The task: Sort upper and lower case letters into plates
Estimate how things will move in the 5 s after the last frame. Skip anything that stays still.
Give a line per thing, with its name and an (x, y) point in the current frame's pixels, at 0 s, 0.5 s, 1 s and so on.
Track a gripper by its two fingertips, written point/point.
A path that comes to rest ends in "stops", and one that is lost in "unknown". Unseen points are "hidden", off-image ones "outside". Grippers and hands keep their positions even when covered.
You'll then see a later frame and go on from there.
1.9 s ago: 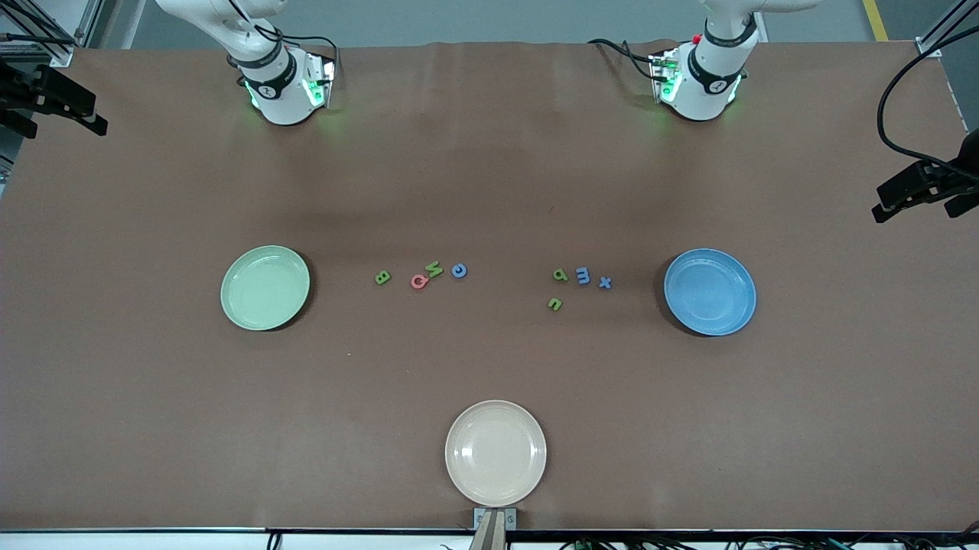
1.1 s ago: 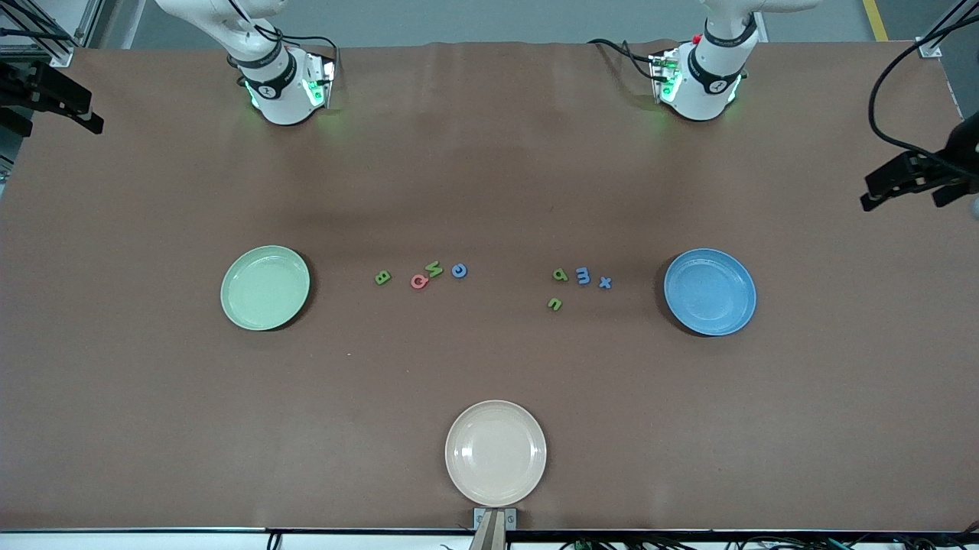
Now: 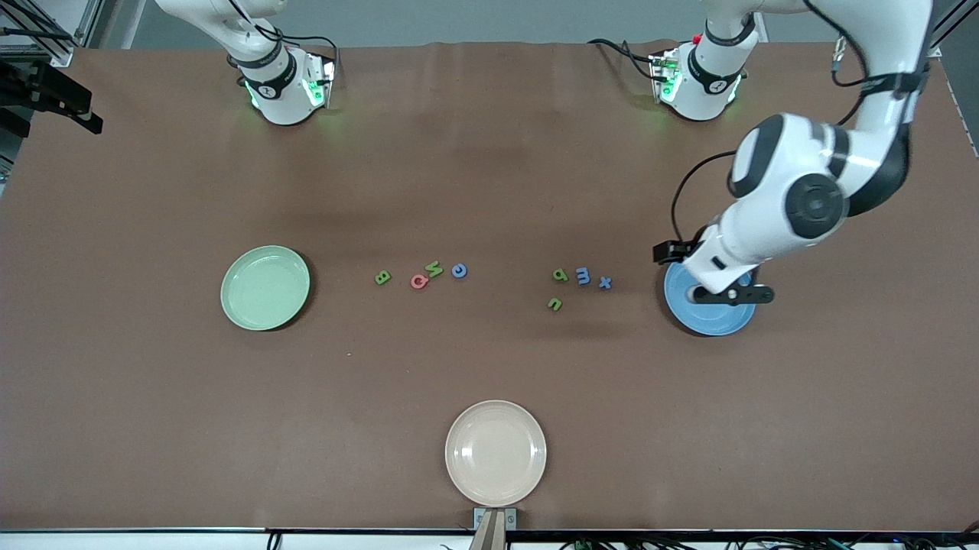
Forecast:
robot's left gripper: (663, 260)/(709, 260) (614, 274)/(656, 275) (593, 280)/(632, 282) (599, 278)/(630, 281) (597, 282)/(624, 286) (600, 284)/(619, 287) (604, 285)/(615, 287) (610, 284)/(621, 285) (680, 281)/(692, 283) (715, 280)/(727, 282) (719, 280)/(731, 283)
robot's right gripper: (31, 131)/(99, 127) (31, 131)/(99, 127) (45, 160)/(109, 158) (97, 236)/(151, 239) (208, 245)/(251, 270) (309, 256)/(339, 284) (358, 271)/(382, 298) (370, 271)/(393, 295) (374, 270)/(392, 290) (382, 274)/(390, 283) (360, 277)/(368, 285)

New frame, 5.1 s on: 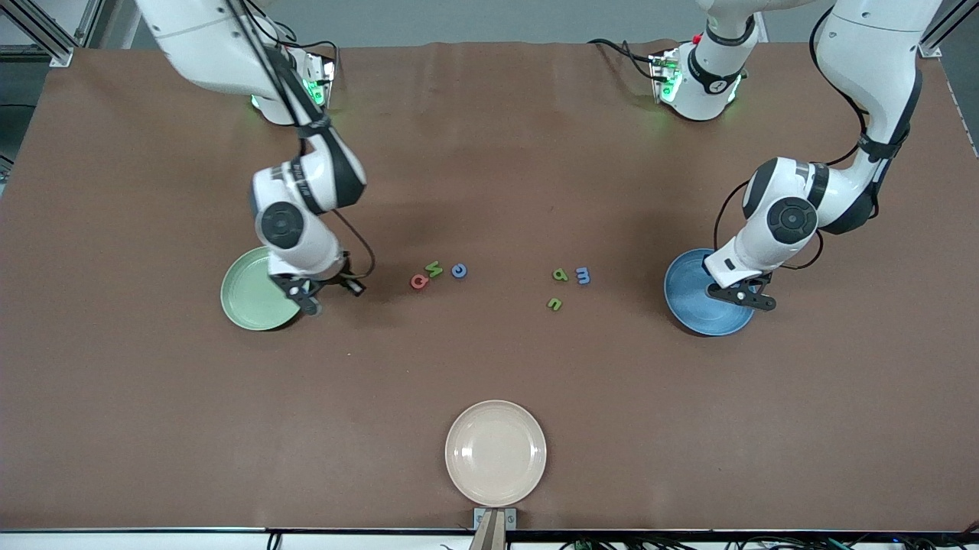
robot's left gripper: (718, 280)/(730, 283) (708, 282)/(730, 288) (654, 281)/(696, 281) (599, 283)/(636, 271) (579, 282)/(615, 271) (574, 281)/(609, 271) (577, 279)/(598, 273) (580, 279)/(593, 275) (587, 283)/(597, 281) (659, 292)/(671, 291) (703, 279)/(715, 280)
robot's right gripper: (346, 278)/(354, 286) (275, 277)/(285, 283) (271, 270)/(285, 278) (269, 270)/(301, 290) (357, 265)/(386, 290) (403, 274)/(425, 298) (411, 276)/(428, 294) (411, 281)/(420, 291) (319, 290)/(331, 298) (255, 278)/(268, 283) (262, 267)/(275, 272)

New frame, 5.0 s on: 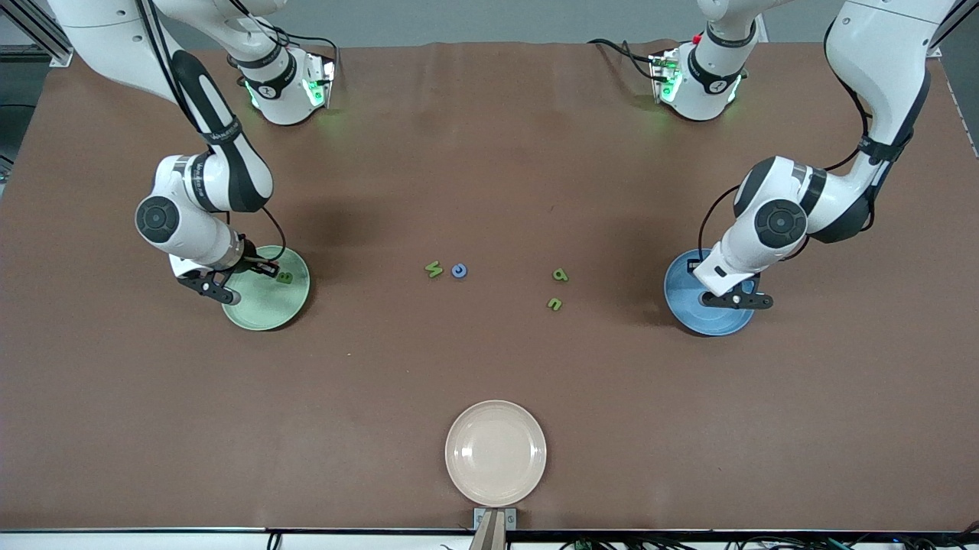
green letter N: (433, 269) (433, 269) (433, 269) (433, 269) (433, 269) (433, 269) hidden hidden hidden hidden (259, 296)
robot's left gripper: (703, 279)/(715, 279) (697, 274)/(708, 275) (697, 277)/(715, 279) (657, 280)/(698, 273) (595, 276)/(630, 258) (561, 277)/(593, 256) (549, 279)/(580, 259) (553, 277)/(574, 264) (550, 277)/(567, 267) (553, 276)/(563, 271) (570, 286)/(579, 280)
robot's right gripper: (262, 267)/(274, 272) (249, 264)/(275, 275) (298, 260)/(329, 280) (392, 254)/(417, 281) (419, 261)/(441, 287) (430, 263)/(443, 279) (418, 267)/(426, 277) (315, 279)/(326, 287) (233, 290)/(245, 296) (247, 291)/(259, 296) (248, 290)/(262, 296)

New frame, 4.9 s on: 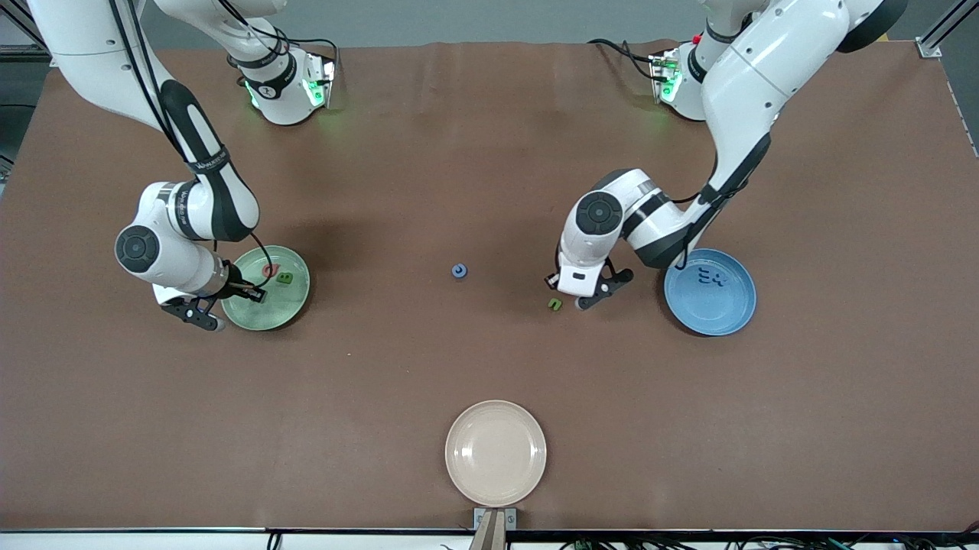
robot's left gripper: (564, 284)/(574, 278) (624, 293)/(635, 287) (685, 288)/(696, 283) (683, 281)/(695, 278) (683, 285)/(703, 279) (643, 296)/(684, 291) (568, 285)/(611, 289) (553, 290)/(588, 309) (543, 292)/(573, 311) (544, 296)/(567, 311) (545, 300)/(564, 312)
robot's right gripper: (248, 290)/(262, 296) (245, 282)/(278, 299) (359, 257)/(388, 282) (421, 240)/(446, 267) (436, 252)/(457, 276) (445, 256)/(465, 280) (451, 262)/(466, 279) (452, 268)/(460, 278) (367, 287)/(379, 296) (266, 297)/(279, 304) (264, 300)/(276, 306)

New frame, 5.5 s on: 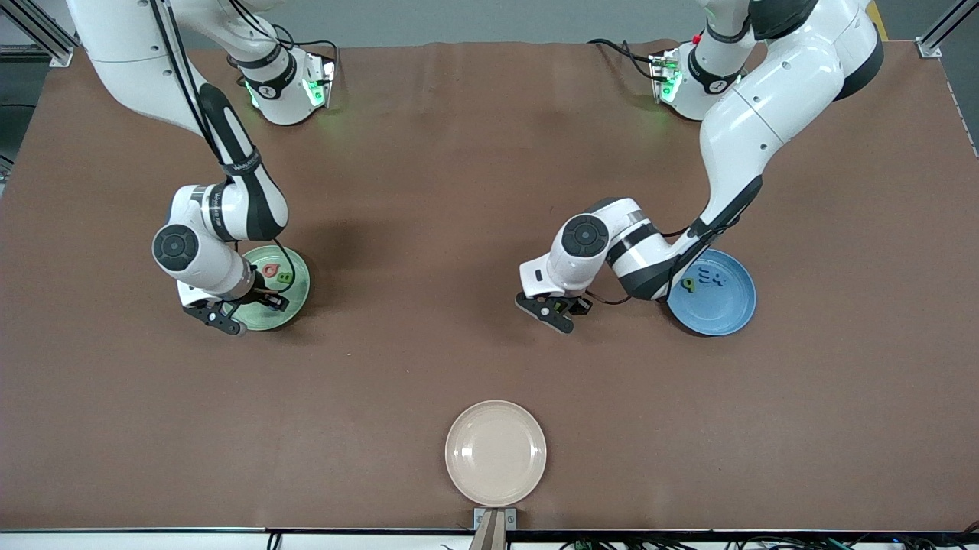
robot's left gripper: (547, 301)/(561, 310) (552, 305)/(562, 311) (582, 309)/(593, 313) (669, 299)/(681, 300) (705, 300)/(718, 301) (704, 303)/(716, 305) (704, 302)/(715, 303) (701, 303)/(727, 307) (722, 300)/(766, 307) stops
robot's right gripper: (262, 297)/(281, 306) (237, 289)/(274, 302) (168, 288)/(213, 294) (78, 274)/(136, 278) (38, 270)/(97, 271) (36, 274)/(97, 273) (55, 262)/(113, 259) (51, 261)/(109, 259) (50, 261)/(108, 259) (37, 240)/(97, 236) (25, 197)/(88, 193)

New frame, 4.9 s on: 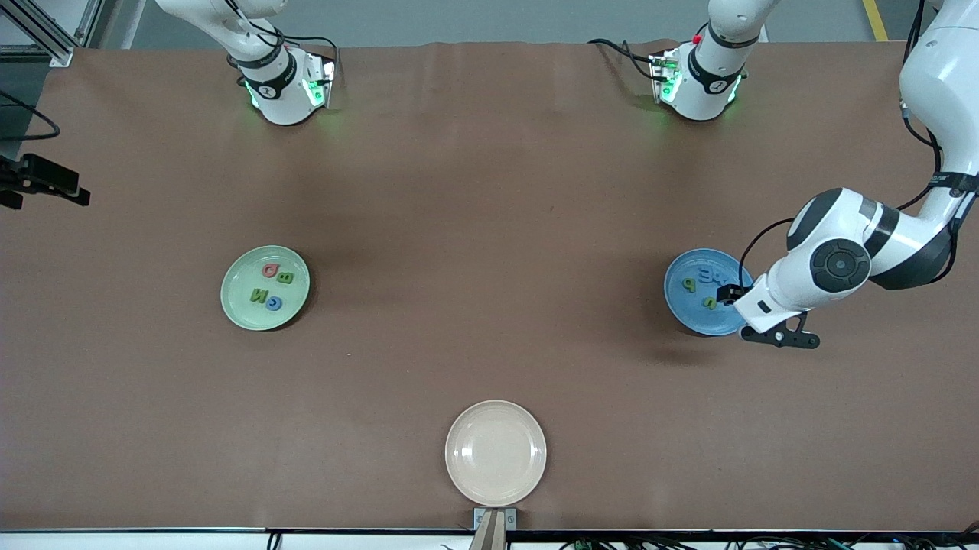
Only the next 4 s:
robot's left gripper: (729, 302)/(774, 307) (737, 297)/(782, 302) (757, 286)/(803, 292) (805, 274)/(857, 279) (825, 265)/(881, 269) (860, 240)/(924, 244) (876, 236)/(946, 239) (885, 205)/(956, 208) (877, 213)/(946, 217)
robot's right gripper: (24, 204)/(86, 201) (29, 181)/(93, 178) (7, 154)/(75, 151) (7, 140)/(75, 135) (2, 130)/(71, 125) (0, 128)/(70, 123) outside/(69, 122) (0, 131)/(70, 125) outside/(66, 132)

